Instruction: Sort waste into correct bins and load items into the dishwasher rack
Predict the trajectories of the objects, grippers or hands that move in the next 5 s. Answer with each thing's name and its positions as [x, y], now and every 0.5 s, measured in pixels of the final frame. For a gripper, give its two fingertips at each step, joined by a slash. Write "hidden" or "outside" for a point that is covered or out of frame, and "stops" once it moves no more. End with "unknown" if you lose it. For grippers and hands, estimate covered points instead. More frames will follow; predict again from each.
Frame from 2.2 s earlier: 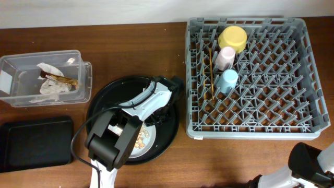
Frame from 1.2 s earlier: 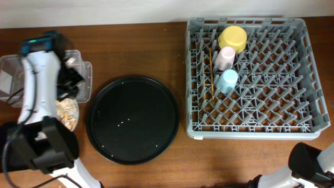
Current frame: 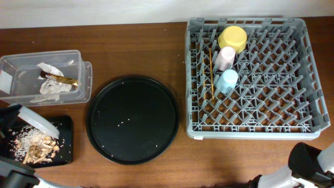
white plate: [35, 122] [50, 124] [124, 116] [134, 116] [133, 118] [133, 118] [132, 118] [158, 89] [210, 30] [202, 32] [201, 37]
robot's left gripper: [21, 106]/[21, 106] [34, 104]/[34, 104] [148, 104]/[148, 104] [131, 104]/[144, 103] [26, 136]/[46, 106] stops
robot's right gripper: outside outside outside outside outside [156, 73]/[183, 68] [144, 116]/[159, 111] [157, 103]/[157, 103] [243, 32]/[243, 32] [224, 37]/[224, 37] [214, 42]/[218, 43]

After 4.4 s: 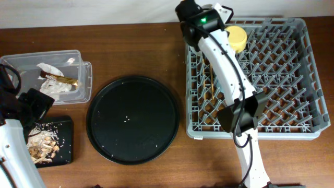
white plate: [202, 31] [201, 36] [199, 40] [197, 40] [200, 36] stops
robot's left gripper: [27, 135]/[46, 106] [27, 135]/[46, 105] [27, 135]/[46, 106] [27, 136]/[46, 106] [27, 135]/[46, 106] [27, 135]/[46, 105] [27, 135]/[46, 105] [27, 135]/[46, 105] [27, 135]/[46, 105] [27, 135]/[46, 105] [39, 140]/[60, 112]
robot's right gripper: [222, 38]/[222, 38] [221, 42]/[221, 42] [256, 12]/[264, 16] [212, 34]/[213, 34] [215, 57]/[227, 58] [211, 103]/[243, 99] [215, 118]/[239, 111] [224, 116]/[248, 109] [241, 112]/[267, 113] stops

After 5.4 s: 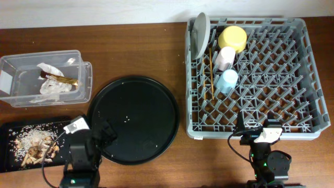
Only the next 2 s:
robot's left gripper: [85, 134]/[107, 121] [84, 121]/[112, 119] stops

